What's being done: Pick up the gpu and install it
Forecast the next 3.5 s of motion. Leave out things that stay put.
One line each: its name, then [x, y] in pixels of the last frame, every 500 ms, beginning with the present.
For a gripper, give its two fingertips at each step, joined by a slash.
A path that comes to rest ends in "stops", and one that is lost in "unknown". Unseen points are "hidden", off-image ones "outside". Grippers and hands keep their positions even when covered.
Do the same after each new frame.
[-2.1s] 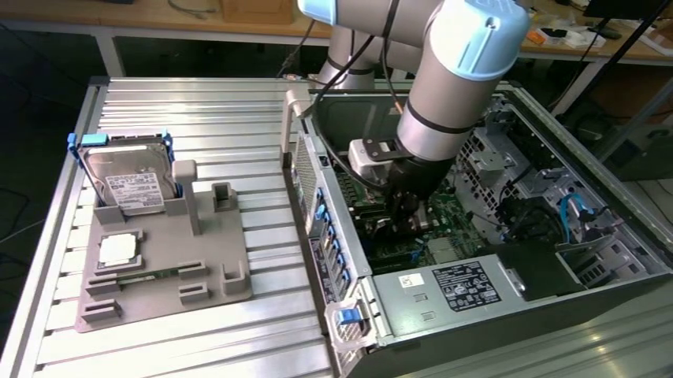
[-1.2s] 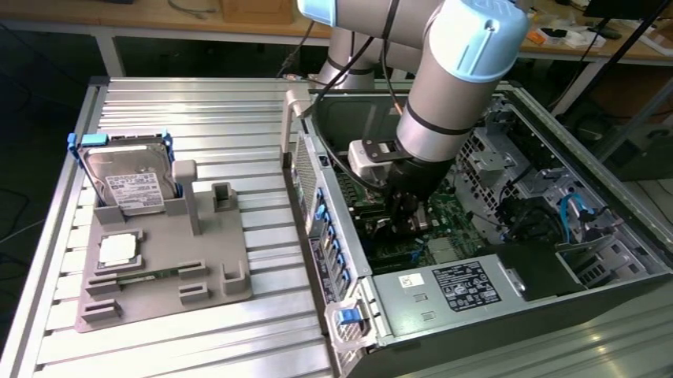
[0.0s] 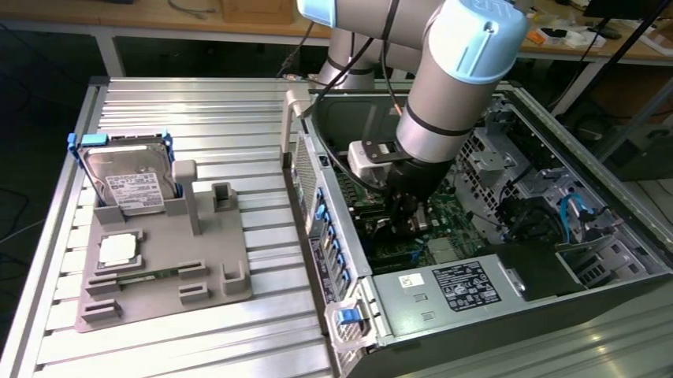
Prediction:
gripper: [384, 224]/[387, 234] [383, 222]/[388, 235] [383, 221]/[389, 235] [385, 219]/[390, 233] [386, 217]/[392, 230] [388, 214]/[394, 228] stops

